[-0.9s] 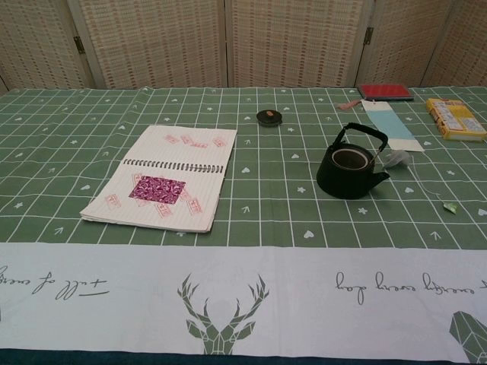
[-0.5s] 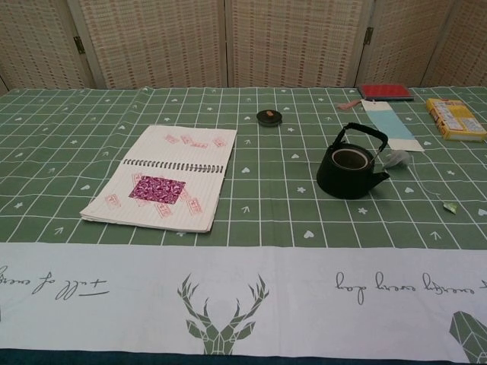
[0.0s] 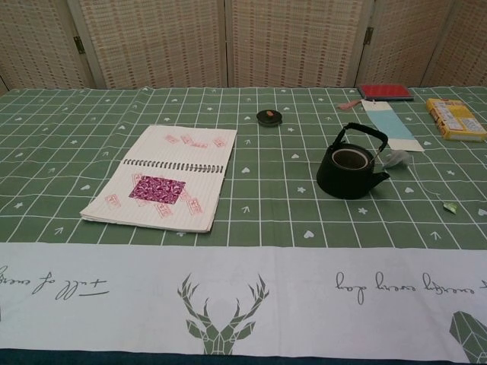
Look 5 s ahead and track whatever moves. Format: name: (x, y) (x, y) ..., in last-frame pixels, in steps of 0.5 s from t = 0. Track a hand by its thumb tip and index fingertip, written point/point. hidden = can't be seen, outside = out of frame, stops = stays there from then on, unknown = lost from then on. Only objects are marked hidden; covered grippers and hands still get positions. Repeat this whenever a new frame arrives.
tea bag with string and tag: (399, 160) (399, 160) (399, 160) (399, 160) (399, 160) (399, 160) (399, 160) (399, 160) (399, 162) (399, 166) (401, 172)
black and silver robot hand: outside (467, 216)/(450, 180) (468, 214)/(451, 180) (461, 221)/(444, 187) (452, 217)/(435, 189) (446, 217)/(431, 189) (448, 216)/(432, 191) (450, 217)/(437, 196) (450, 217)/(442, 202) (453, 217)/(448, 207) (456, 217)/(456, 210)

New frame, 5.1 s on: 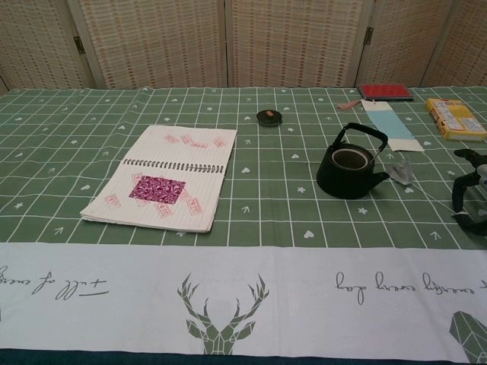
tea bag with string and tag: (402, 173) (403, 173) (405, 164) (400, 158) (372, 138) (360, 146) (351, 152) (350, 164) stops
black and silver robot hand: (457, 217)/(458, 211) (453, 179)/(453, 173) (444, 105)/(445, 99) (418, 83)/(419, 76) (395, 89)/(396, 82) (382, 93)/(382, 86) (369, 103)/(368, 97) (373, 133)/(373, 126) (392, 163)/(389, 157) (391, 180)/(382, 166) (414, 171)/(388, 120)

